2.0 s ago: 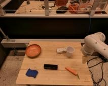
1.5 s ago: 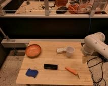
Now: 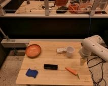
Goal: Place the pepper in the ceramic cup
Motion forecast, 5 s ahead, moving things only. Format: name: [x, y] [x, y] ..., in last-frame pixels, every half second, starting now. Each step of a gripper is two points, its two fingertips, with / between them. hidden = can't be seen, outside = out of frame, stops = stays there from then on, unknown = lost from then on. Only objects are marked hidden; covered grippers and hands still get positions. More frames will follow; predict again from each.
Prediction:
robot's right gripper: [81, 64]/[78, 52] [80, 65]/[77, 53] [79, 66]/[76, 55] [77, 68]/[74, 56] [75, 69]/[72, 58] [74, 70]/[71, 58] [73, 71]/[70, 59] [72, 72]/[70, 60] [72, 73]/[70, 61] [72, 74]/[70, 62] [72, 75]/[69, 63]

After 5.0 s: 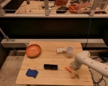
orange toy carrot: [72, 72] [72, 72] [73, 73] [73, 71] [74, 70] [76, 68] [76, 64] [77, 61] [78, 58] [77, 55] [77, 53]
robot's right gripper: [72, 75]/[69, 63] [71, 74]/[70, 66] [71, 72]/[71, 69] [71, 69]/[71, 68] [72, 68]/[72, 67] [73, 65]/[73, 65] [74, 62]/[74, 61] [76, 58]/[76, 57] [75, 55]/[75, 54] [76, 53]/[76, 52] [75, 51]/[75, 51]

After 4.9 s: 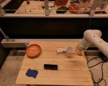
orange toy carrot: [77, 54] [77, 52] [76, 51] [76, 50] [75, 50] [75, 49] [75, 49] stops
robot's right gripper: [75, 52]/[75, 51] [75, 50]/[75, 50] [75, 49]/[74, 49] [74, 49]/[74, 48] [74, 48]/[74, 48] [74, 48]/[73, 47] [73, 47]/[73, 47] stops

